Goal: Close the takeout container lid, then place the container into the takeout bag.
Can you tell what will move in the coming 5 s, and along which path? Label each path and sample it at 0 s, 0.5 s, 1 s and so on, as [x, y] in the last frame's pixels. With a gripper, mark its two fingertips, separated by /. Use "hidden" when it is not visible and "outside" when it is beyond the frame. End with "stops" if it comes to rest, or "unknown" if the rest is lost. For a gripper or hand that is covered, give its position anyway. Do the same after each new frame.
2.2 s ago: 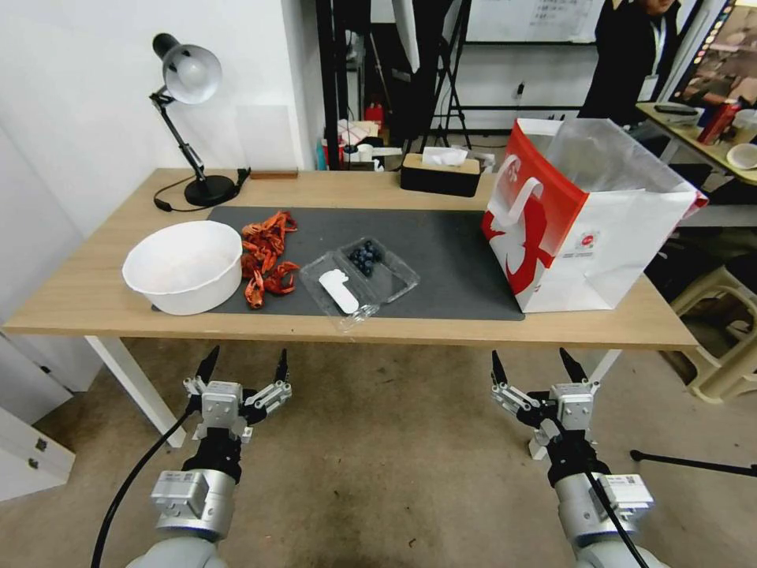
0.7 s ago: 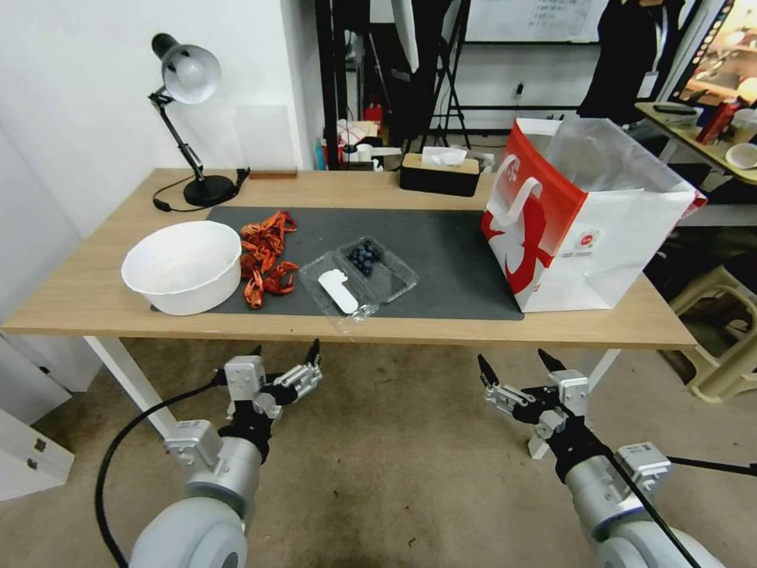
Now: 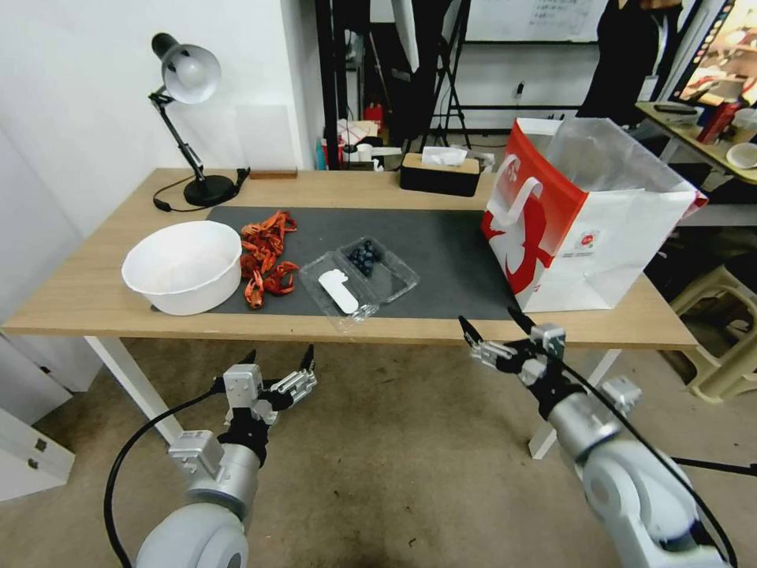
robot's right gripper: [506, 307]/[460, 316] [464, 269]/[422, 276] [441, 251]/[399, 264] [437, 235]/[397, 252] [436, 244]/[398, 263] [435, 247]/[397, 265] [440, 252]/[403, 270] [444, 257]/[407, 275] [449, 263]/[411, 281] [456, 264]/[416, 280] [463, 272]/[422, 288]

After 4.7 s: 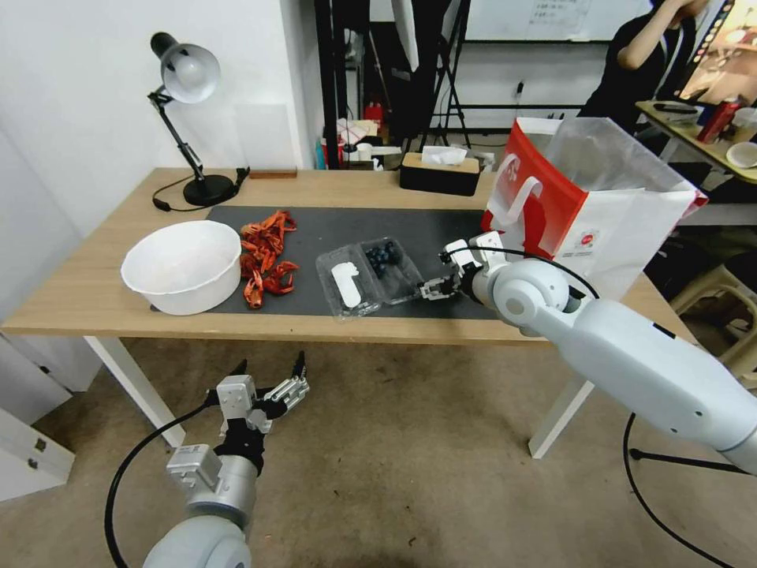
robot's left gripper: [249, 362]/[303, 354] [250, 362]/[304, 354] [251, 362]/[306, 354] [252, 362]/[307, 355] [249, 358]/[304, 350] [254, 355]/[308, 348] [257, 356]/[311, 349] [258, 358]/[312, 351] [263, 356]/[315, 349] [295, 325]/[325, 299] [334, 319]/[351, 284]
robot's right gripper: [459, 268]/[419, 284] [463, 273]/[422, 289] [461, 280]/[420, 295] [459, 284]/[418, 298] [474, 246]/[427, 256] [515, 252]/[462, 260] [556, 321]/[500, 321] [556, 368]/[499, 365] [554, 370]/[499, 366] [540, 363]/[486, 362] [532, 368]/[479, 369]

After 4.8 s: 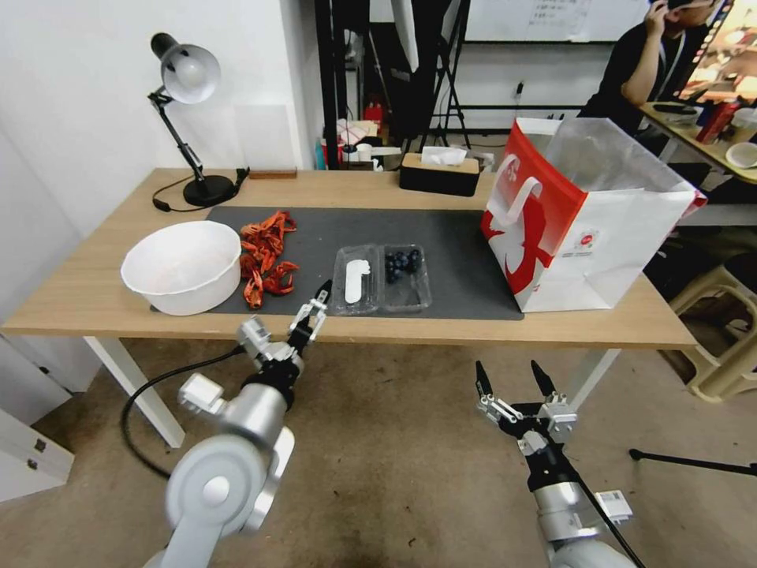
robot's left gripper: [313, 317]/[333, 283] [350, 319]/[368, 283] [366, 317]/[385, 280] [374, 318]/[393, 281] [374, 315]/[391, 277] [374, 312]/[391, 275] [373, 312]/[390, 274] [372, 310]/[389, 272] [370, 298]/[385, 261] [372, 286]/[394, 255] [374, 287]/[404, 265]
robot's right gripper: [531, 362]/[479, 363] [533, 374]/[479, 375] [539, 377]/[484, 378] [541, 378]/[487, 378] [542, 382]/[487, 382] [544, 384]/[489, 383] [545, 386]/[489, 385] [545, 388]/[489, 387] [545, 390]/[489, 390] [549, 392]/[492, 392] [551, 393]/[493, 393]

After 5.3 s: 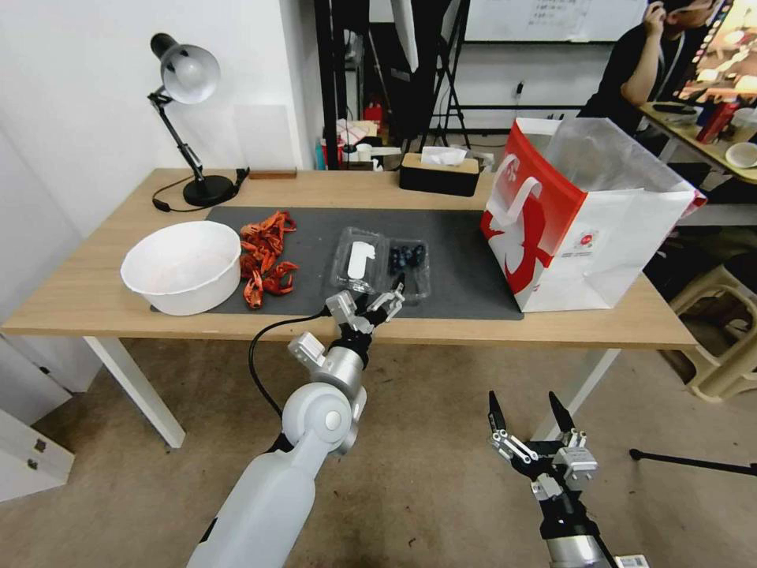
clear plastic blueberry container: [381, 266] [380, 264] [384, 262] [389, 260] [397, 262] [405, 259] stops
robot's left gripper: [371, 293]/[404, 276] [364, 288]/[406, 285] [362, 283]/[407, 292] [356, 267]/[401, 273] [377, 264]/[418, 267] [413, 261]/[448, 252] [417, 278]/[447, 256] [414, 283]/[427, 274] [415, 280]/[415, 280] stops
robot's right gripper: [549, 393]/[492, 394] [548, 396]/[491, 396] [547, 396]/[490, 397] [546, 396]/[489, 396] [548, 396]/[490, 396] [551, 397]/[493, 397] [555, 401]/[497, 400] [552, 357]/[502, 354] [533, 284]/[514, 257] [498, 270]/[481, 241] [455, 266]/[427, 242]

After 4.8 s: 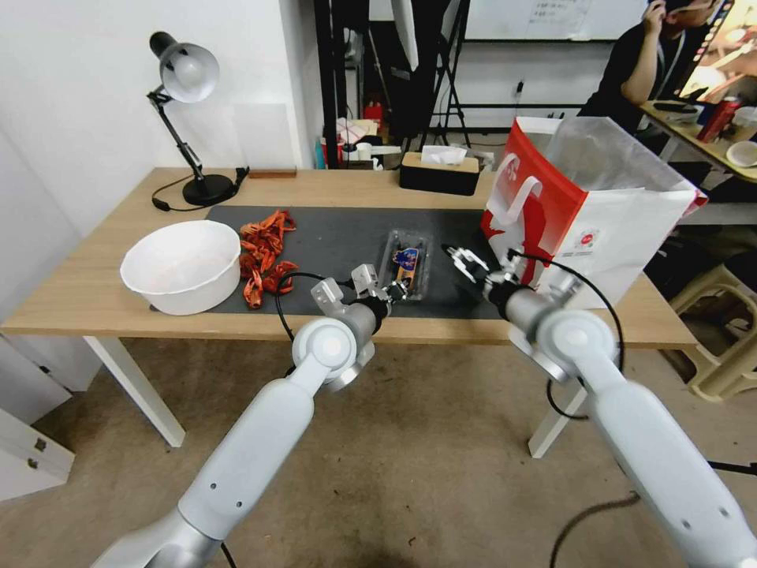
clear plastic blueberry container: [405, 265] [405, 265] [405, 265] [403, 266] [401, 267] [402, 268] [413, 270] [423, 272] [424, 271] [423, 244] [476, 144]
robot's left gripper: [411, 281]/[411, 281] [408, 282]/[408, 282] [408, 282]/[408, 282] [406, 281]/[406, 281] [403, 279]/[403, 279] [377, 272]/[377, 272] [316, 279]/[332, 279] [266, 316]/[310, 320] [250, 343]/[302, 342] [246, 347]/[298, 346] [244, 350]/[295, 347]
robot's right gripper: [466, 272]/[442, 245] [439, 271]/[409, 249] [426, 275]/[395, 254] [417, 274]/[392, 257] [410, 271]/[401, 266] [408, 269]/[408, 269] [408, 270]/[408, 270] [432, 272]/[432, 272] [431, 269]/[431, 269] [428, 247]/[428, 247] [464, 140]/[464, 140]

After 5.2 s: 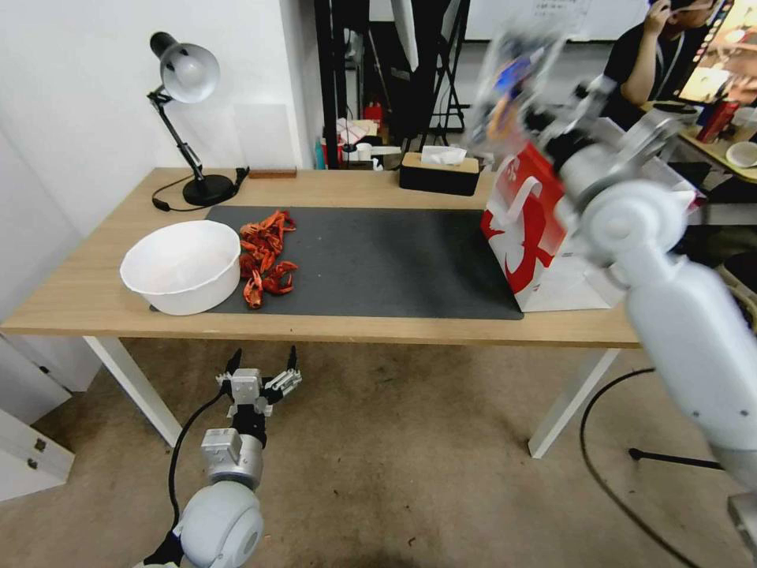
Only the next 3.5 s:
clear plastic blueberry container: [512, 90] [625, 89] hidden hidden hidden hidden hidden hidden
robot's left gripper: [243, 351]/[294, 348] [243, 357]/[294, 353] [244, 357]/[295, 353] [241, 353]/[293, 349] [242, 354]/[293, 350] [241, 356]/[292, 352] [253, 353]/[303, 355] [254, 357]/[305, 359]
robot's right gripper: [535, 73]/[534, 73] [637, 81]/[637, 81] [617, 133]/[602, 130] [622, 145]/[579, 134] [577, 125]/[517, 132] [564, 234]/[506, 247] [568, 348]/[512, 348] [553, 362]/[499, 360]

